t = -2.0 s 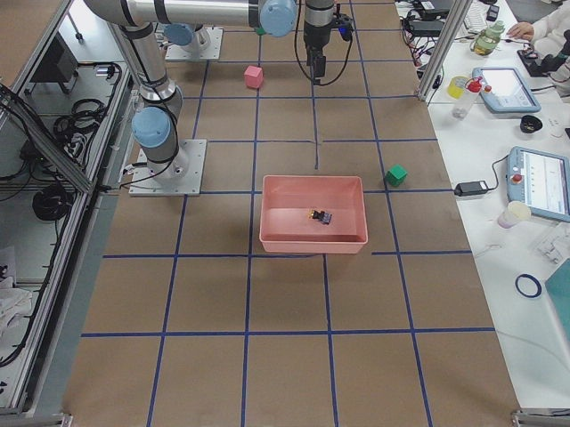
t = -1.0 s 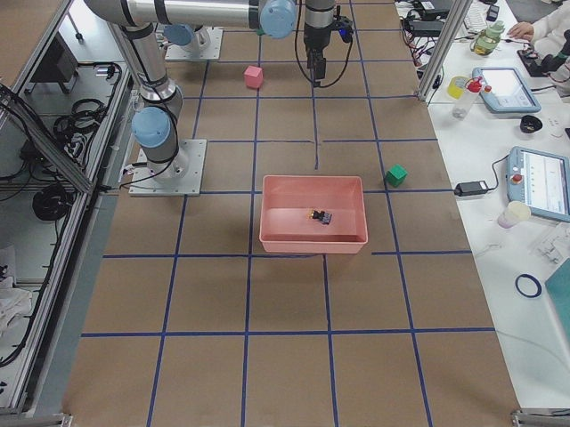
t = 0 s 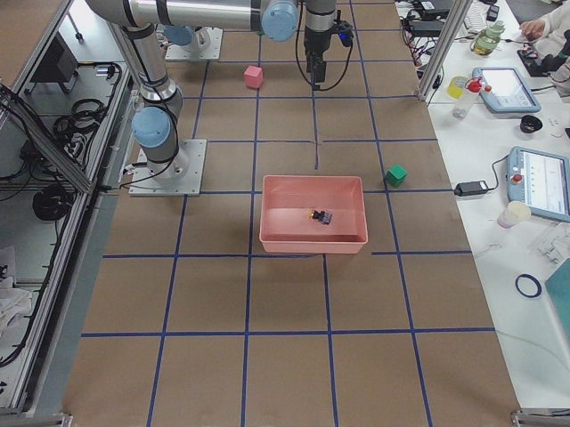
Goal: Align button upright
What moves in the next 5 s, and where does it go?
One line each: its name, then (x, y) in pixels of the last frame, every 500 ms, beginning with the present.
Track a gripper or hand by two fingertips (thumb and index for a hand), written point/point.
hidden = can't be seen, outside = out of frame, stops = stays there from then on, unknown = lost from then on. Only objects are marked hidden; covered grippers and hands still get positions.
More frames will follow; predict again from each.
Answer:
person's hand: (525, 34)/(521, 29) outside outside outside outside outside outside outside (516, 9)/(517, 3) (512, 10)/(513, 3) (510, 10)/(511, 4)
robot's right gripper: (310, 73)/(316, 90) (310, 73)/(316, 90) (311, 74)/(316, 90) (314, 81)/(318, 99) (330, 109)/(332, 128) (341, 149)/(340, 169) (330, 172)/(327, 192) (319, 185)/(316, 205) (316, 203)/(314, 224) stops

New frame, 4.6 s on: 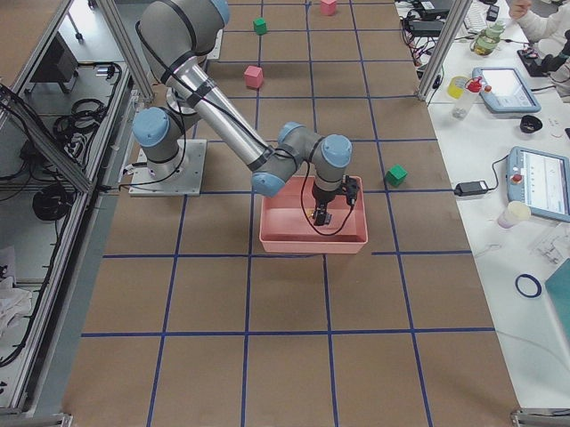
black push button with yellow cap: (322, 216) (321, 214) (321, 212) (323, 203) (333, 177) (342, 150) (348, 125) (344, 101) (341, 92) (338, 91) (334, 91)
person's hand: (511, 10)/(511, 4) (510, 10)/(510, 4) (508, 10)/(509, 4) (507, 10)/(509, 3) (507, 9)/(509, 3) (507, 9)/(509, 2) (507, 13)/(508, 7) (508, 29)/(503, 27) (509, 35)/(501, 35) stops
robot's right gripper: (318, 203)/(317, 224) (317, 203)/(316, 224) (315, 212)/(314, 220) (316, 204)/(315, 212) (331, 192)/(330, 200) (342, 157)/(342, 164) (342, 111)/(342, 117) (339, 94)/(339, 100) (336, 87)/(337, 92) (331, 89)/(333, 94) (330, 89)/(332, 95)

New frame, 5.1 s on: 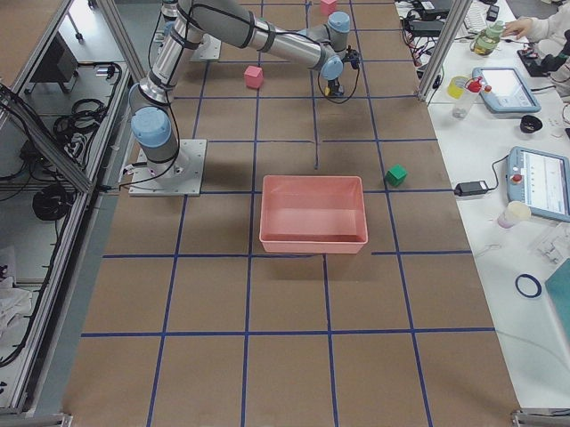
robot's left gripper: outside outside outside outside/(312, 0) (315, 9)/(316, 21) (312, 27)/(313, 38) (315, 29)/(316, 41) (316, 30)/(318, 41) (316, 38)/(318, 49) (323, 52)/(324, 64) (328, 69)/(330, 82)
robot's right gripper: (330, 89)/(332, 95) (332, 75)/(336, 89) (333, 71)/(339, 86) (337, 82)/(343, 99) (324, 85)/(328, 101) (322, 79)/(327, 94) (322, 69)/(328, 86) (321, 72)/(327, 89) (321, 73)/(327, 90) stops

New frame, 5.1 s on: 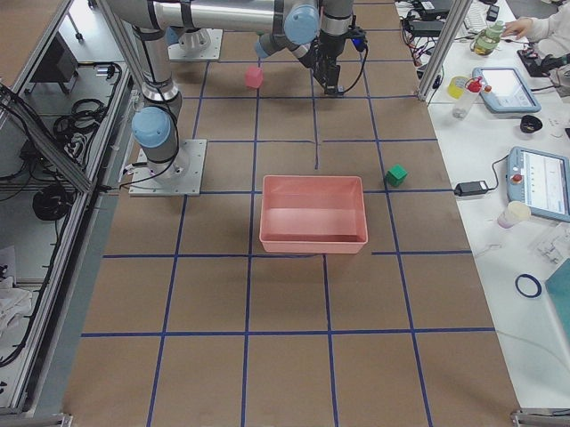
black push button with yellow cap: (334, 91) (334, 91) (334, 91) (335, 89) (337, 84) hidden hidden hidden hidden (314, 87) (314, 89)
robot's left gripper: (329, 71)/(330, 83) (328, 81)/(329, 94) (329, 84)/(330, 96) (330, 88)/(331, 93) (332, 81)/(332, 87) (331, 73)/(331, 79) (318, 68)/(319, 73) (312, 73)/(316, 77) (310, 79)/(316, 83) (310, 84)/(316, 88) (307, 84)/(315, 89)

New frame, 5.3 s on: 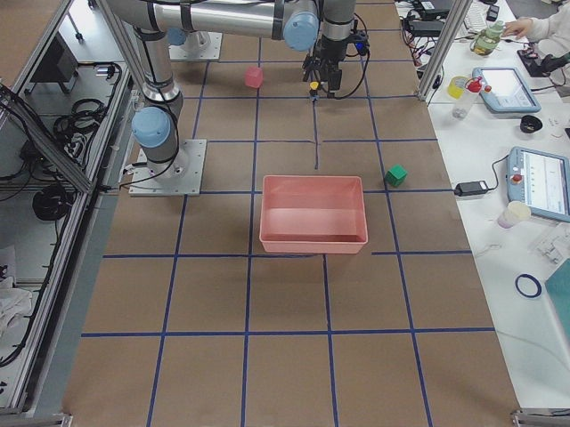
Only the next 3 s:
robot's left gripper: (306, 78)/(320, 86) (316, 52)/(331, 58) (305, 19)/(314, 27) outside/(302, 0) outside outside outside
robot's right gripper: (325, 80)/(330, 97) (324, 72)/(330, 89) (323, 64)/(327, 82) stops

